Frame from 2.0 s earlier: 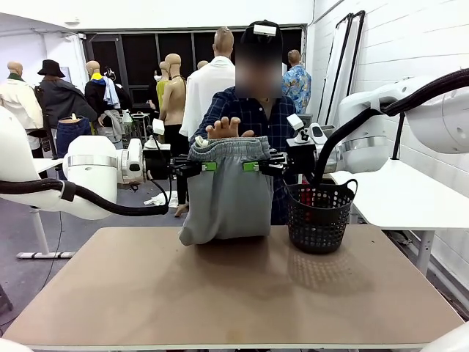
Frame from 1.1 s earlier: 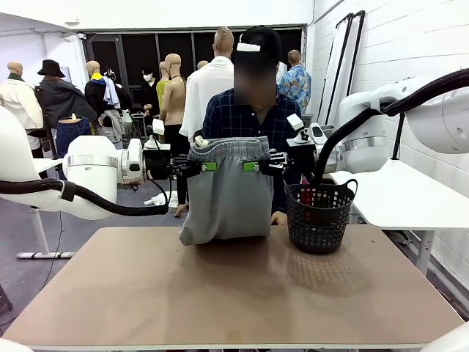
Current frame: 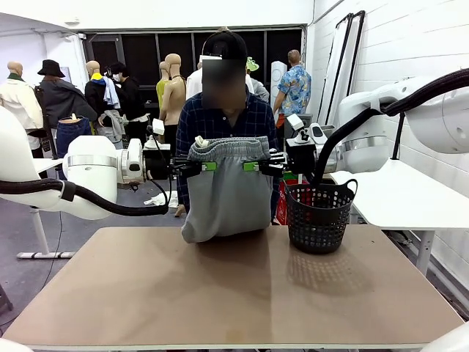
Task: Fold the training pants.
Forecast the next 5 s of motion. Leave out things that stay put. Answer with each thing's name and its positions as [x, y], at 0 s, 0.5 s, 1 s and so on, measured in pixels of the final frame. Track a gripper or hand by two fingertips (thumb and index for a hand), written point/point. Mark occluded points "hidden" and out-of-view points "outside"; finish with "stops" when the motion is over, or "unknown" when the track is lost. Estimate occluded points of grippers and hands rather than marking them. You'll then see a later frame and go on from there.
grey training pants: [228, 190] [228, 190] [228, 190] [229, 194] [232, 194] [232, 195] [232, 197] stops
hand on the right: outside outside outside outside outside outside outside outside [259, 147]/[256, 150] [258, 143]/[257, 147] [257, 138]/[256, 140]

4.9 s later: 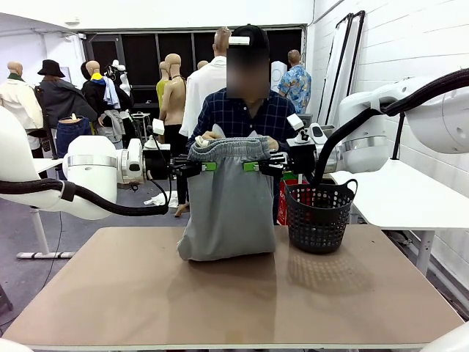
grey training pants: [229, 199] [229, 194] [230, 194] [230, 197] [230, 202] [230, 207] [230, 208] stops
hand on the left: [220, 134]/[222, 137] [221, 132]/[224, 136] [221, 131]/[227, 134] [214, 135]/[216, 138] [200, 138]/[202, 139] [197, 137]/[199, 139] [196, 136]/[197, 140] [222, 131]/[217, 131] [228, 129]/[219, 121] [215, 130]/[206, 119] [229, 132]/[219, 134]
hand on the right: [257, 138]/[256, 140] [257, 139]/[255, 142] [259, 131]/[253, 134] [259, 133]/[254, 136] [257, 136]/[254, 138] [252, 135]/[249, 137] [250, 136]/[248, 146] [250, 137]/[250, 152] stops

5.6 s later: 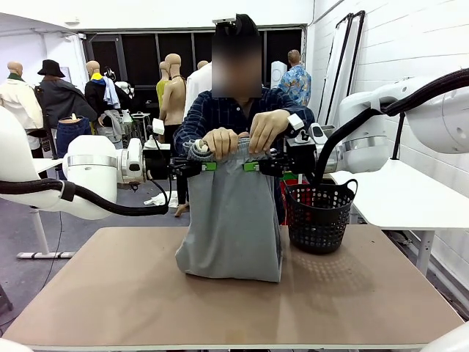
robot's left gripper: [216, 165]/[216, 165] [216, 165]/[216, 165] [216, 165]/[215, 164] [215, 165]/[215, 164] [215, 165]/[215, 164] [215, 165]/[215, 164] [215, 165]/[215, 164] [216, 167]/[214, 162] [213, 170]/[211, 160] [210, 169]/[207, 157] [204, 168]/[201, 155]
robot's right gripper: [244, 166]/[244, 166] [244, 166]/[244, 166] [244, 166]/[244, 166] [244, 166]/[244, 166] [244, 166]/[244, 166] [244, 166]/[244, 166] [244, 166]/[244, 167] [244, 163]/[246, 169] [248, 160]/[251, 171] [249, 160]/[252, 170] [253, 158]/[255, 169]

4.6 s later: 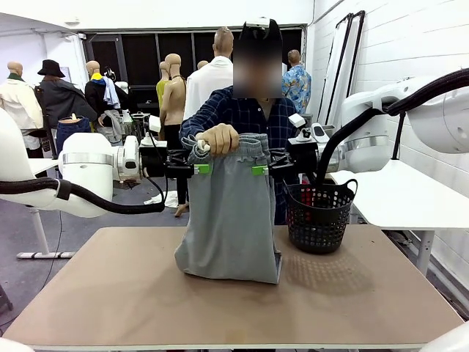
hand on the left: [243, 136]/[234, 150] [242, 138]/[233, 151] [241, 138]/[232, 152] [243, 141]/[234, 155] [245, 141]/[236, 156] [246, 142]/[237, 157] [246, 143]/[237, 158] [247, 144]/[238, 160] [248, 145]/[240, 162] stops
robot's left gripper: [209, 169]/[207, 157] [202, 168]/[198, 156] [190, 171]/[185, 159] [182, 171]/[174, 158] [179, 171]/[171, 159] [184, 175]/[178, 163] [187, 178]/[183, 165] [189, 181]/[187, 168] [190, 183]/[188, 169] [194, 181]/[192, 167] [199, 180]/[197, 165]
robot's right gripper: [249, 160]/[252, 170] [255, 158]/[257, 169] [264, 162]/[264, 172] [266, 160]/[265, 170] [265, 162]/[265, 172] [264, 162]/[265, 172] [263, 164]/[265, 174] [260, 165]/[262, 175] [257, 171]/[260, 181] [253, 173]/[253, 183] [252, 167]/[250, 178]

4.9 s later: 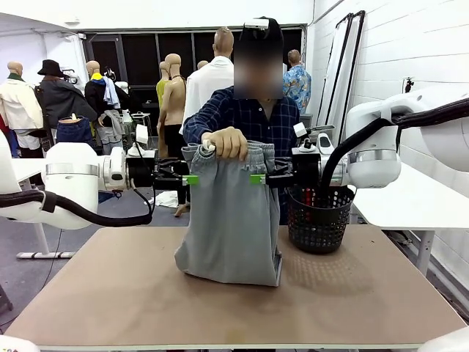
hand on the left: [250, 144]/[243, 160] [251, 143]/[243, 159] [250, 142]/[241, 158] [248, 141]/[238, 158] [250, 140]/[237, 158] [252, 138]/[237, 158] [252, 137]/[237, 156] [253, 137]/[237, 156] [254, 139]/[238, 159] [256, 139]/[239, 159] [257, 133]/[243, 145]
robot's left gripper: [198, 180]/[196, 166] [204, 178]/[202, 163] [204, 170]/[198, 154] [209, 172]/[204, 156] [218, 169]/[214, 154] [222, 173]/[219, 159] [217, 164]/[216, 158] [217, 166]/[217, 165] [218, 171]/[218, 170] stops
robot's right gripper: [252, 167]/[250, 178] [254, 164]/[251, 176] [258, 157]/[252, 169] [249, 157]/[245, 168] [239, 161]/[237, 172] [236, 163]/[234, 172] [236, 166]/[236, 168] [237, 168]/[238, 168] [241, 170]/[242, 171] stops

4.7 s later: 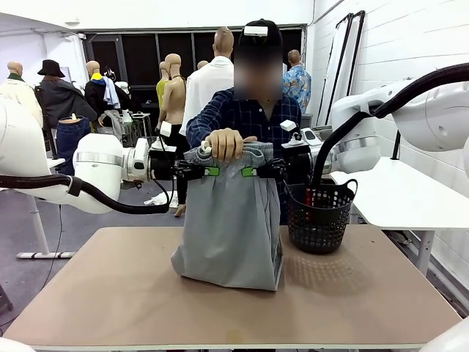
hand on the left: [256, 139]/[239, 158] [258, 129]/[245, 137] [256, 120]/[247, 119] outside outside outside outside outside outside [279, 195]/[277, 210] [290, 192]/[293, 209]
robot's left gripper: [219, 171]/[219, 171] [219, 171]/[219, 171] [219, 171]/[219, 171] [219, 171]/[219, 171] [219, 171]/[219, 171] [219, 171]/[219, 171] [219, 171]/[219, 171] [219, 171]/[219, 171] [219, 172]/[219, 171] [213, 176]/[213, 176] [209, 184]/[209, 184]
robot's right gripper: [242, 172]/[242, 172] [242, 172]/[242, 172] [242, 172]/[242, 172] [242, 172]/[242, 172] [242, 172]/[242, 172] [242, 172]/[242, 172] [242, 172]/[242, 172] [242, 172]/[242, 172] [242, 172]/[242, 173] [237, 178]/[237, 178] [233, 181]/[234, 181]

